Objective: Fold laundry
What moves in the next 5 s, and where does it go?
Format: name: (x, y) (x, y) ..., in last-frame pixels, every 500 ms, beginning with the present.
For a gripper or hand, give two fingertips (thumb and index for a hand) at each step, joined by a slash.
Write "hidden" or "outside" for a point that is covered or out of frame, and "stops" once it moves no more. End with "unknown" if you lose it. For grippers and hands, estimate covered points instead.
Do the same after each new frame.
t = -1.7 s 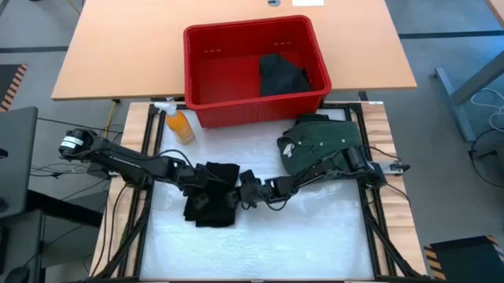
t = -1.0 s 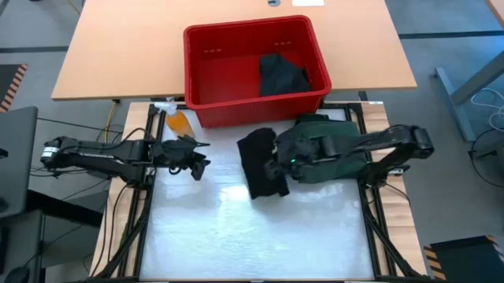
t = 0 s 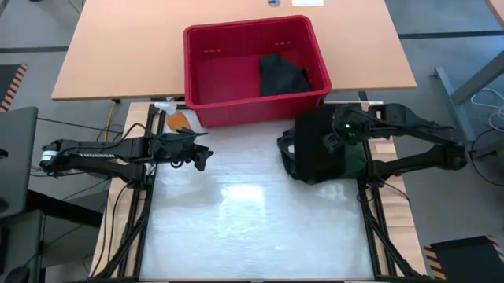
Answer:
folded black garment: (319, 145) (325, 148) (331, 151) stops
dark navy shorts: (283, 79) (283, 79) (283, 79) (283, 79) (283, 79) (283, 79) (283, 79) (283, 79) (283, 79) (283, 76) (285, 64)
left gripper: (208, 133)/(213, 153) (208, 133)/(213, 153) (207, 134)/(213, 154) (207, 140)/(215, 159) (215, 149)/(220, 160) (237, 120)/(238, 126) (261, 52)/(260, 57) (265, 57)/(262, 62) (250, 46)/(249, 51) (252, 49)/(251, 53) (255, 48)/(255, 58)
right gripper: (325, 138)/(328, 141) (328, 139)/(330, 142) (330, 140)/(333, 143) (324, 150)/(327, 154) (320, 149)/(326, 155) (330, 132)/(338, 140) (321, 106)/(329, 118) (301, 79)/(303, 89) (276, 65)/(280, 71) (277, 59)/(279, 63) (297, 44)/(298, 49)
hand on the left: outside outside outside outside outside outside (246, 254)/(235, 237) (253, 226)/(241, 211) (232, 230)/(220, 215) (231, 238)/(221, 220) outside

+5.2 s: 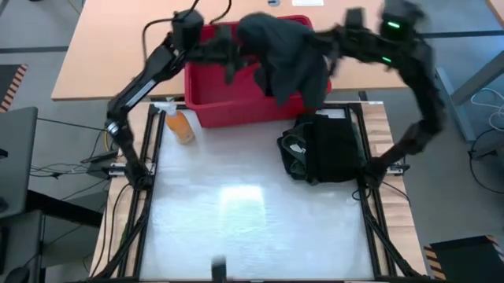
dark navy shorts: (287, 57) (322, 159) (277, 176) (269, 174) (270, 188) (275, 191) (260, 165) (252, 182) (250, 189) stops
left gripper: (256, 46)/(257, 61) (236, 136)/(237, 149) (230, 185)/(233, 195) (236, 183)/(237, 192) (243, 197)/(242, 202) (241, 191)/(240, 195) (217, 157)/(216, 161) (211, 188)/(209, 192) (216, 208)/(213, 211) stops
right gripper: (310, 36)/(310, 41) (339, 113)/(340, 118) (305, 142)/(305, 147) (273, 155)/(273, 159) (276, 161)/(276, 165) (281, 175)/(282, 179) (282, 161)/(283, 164) (289, 200)/(292, 204) (278, 217)/(281, 223) (255, 216)/(258, 221) (232, 215)/(235, 220)

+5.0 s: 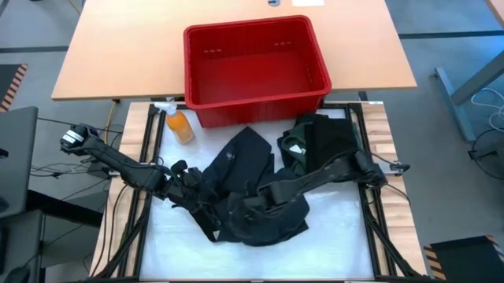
dark navy shorts: (252, 190) (251, 195) (250, 200) (249, 205) (248, 205) (248, 206) (247, 206) (246, 206) (240, 203) (239, 203) (236, 200)
left gripper: (215, 208)/(213, 211) (208, 213)/(206, 216) (201, 217)/(198, 220) (194, 222)/(191, 224) (207, 227)/(203, 231) (220, 233)/(214, 239) (228, 236)/(222, 243) (229, 237)/(224, 243) (225, 232)/(222, 235) (224, 231)/(221, 234) (220, 225)/(218, 228)
right gripper: (232, 215)/(235, 220) (248, 226)/(250, 233) (264, 237)/(265, 246) (280, 248)/(280, 259) (262, 230)/(264, 239) (244, 212)/(247, 219) (234, 201)/(238, 207) (235, 201)/(239, 206) (234, 193)/(237, 197) (235, 191)/(238, 196) (236, 188)/(238, 192)

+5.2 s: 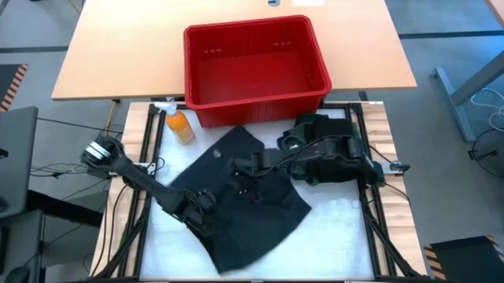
dark navy shorts: (235, 199) (235, 198) (228, 189) (221, 179) (218, 180) (223, 194) (228, 209) (228, 209) (229, 208) (240, 202) (245, 203)
left gripper: (218, 222)/(216, 225) (203, 199)/(202, 202) (198, 202)/(196, 205) (193, 205)/(191, 208) (191, 211)/(188, 214) (193, 223)/(190, 226) (194, 234)/(191, 237) (199, 233)/(196, 237) (206, 230)/(203, 234) (238, 219)/(236, 223) (249, 206)/(245, 213)
right gripper: (236, 186)/(239, 189) (257, 168)/(260, 171) (250, 172)/(253, 175) (243, 175)/(245, 179) (245, 181)/(247, 186) (260, 190)/(263, 197) (276, 199)/(279, 208) (269, 204)/(272, 212) (263, 199)/(264, 203) (276, 175)/(276, 179) (279, 172)/(279, 176)

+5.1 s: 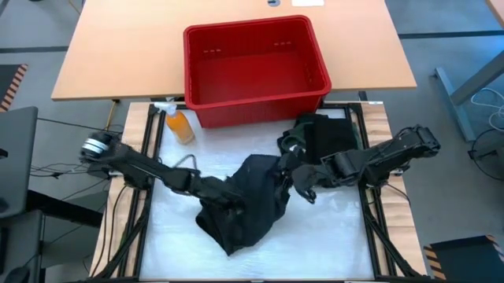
dark navy shorts: (246, 204) (239, 212) (239, 213) (239, 213) (239, 214) (239, 214) (237, 213) (229, 212) stops
left gripper: (250, 203)/(246, 211) (213, 169)/(213, 175) (217, 186)/(216, 192) (222, 203)/(218, 210) (223, 214)/(218, 222) (220, 217)/(217, 222) (210, 219)/(209, 224) (200, 222)/(202, 230) (201, 217)/(202, 224) (205, 208)/(206, 213) (209, 212)/(209, 217)
right gripper: (280, 173)/(280, 177) (239, 223)/(242, 227) (251, 216)/(254, 223) (263, 209)/(266, 219) (269, 205)/(272, 216) (263, 205)/(265, 211) (251, 200)/(253, 204) (233, 202)/(236, 205) (220, 205)/(224, 209) (215, 208)/(219, 212) (223, 206)/(228, 211)

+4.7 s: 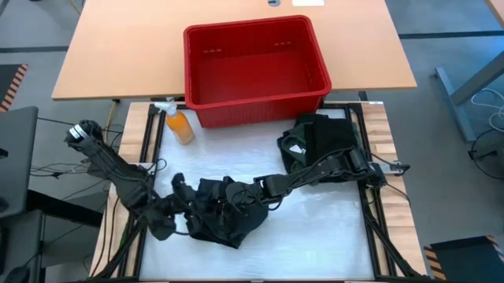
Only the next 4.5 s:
dark navy shorts: (228, 211) (228, 211) (227, 213) (227, 214) (226, 215) (226, 216) (226, 217) (227, 218) (233, 226) (239, 233)
left gripper: (207, 204)/(209, 208) (211, 218)/(209, 222) (212, 221)/(211, 226) (214, 225)/(212, 229) (215, 228)/(213, 233) (215, 229)/(213, 234) (215, 230)/(213, 234) (216, 231)/(213, 236) (219, 236)/(216, 241) (221, 240)/(219, 245)
right gripper: (214, 209)/(218, 213) (229, 204)/(235, 210) (230, 212)/(235, 219) (231, 221)/(235, 229) (232, 230)/(235, 238) (229, 231)/(232, 238) (226, 232)/(228, 238) (225, 233)/(227, 238) (233, 231)/(235, 235) (240, 229)/(243, 233)

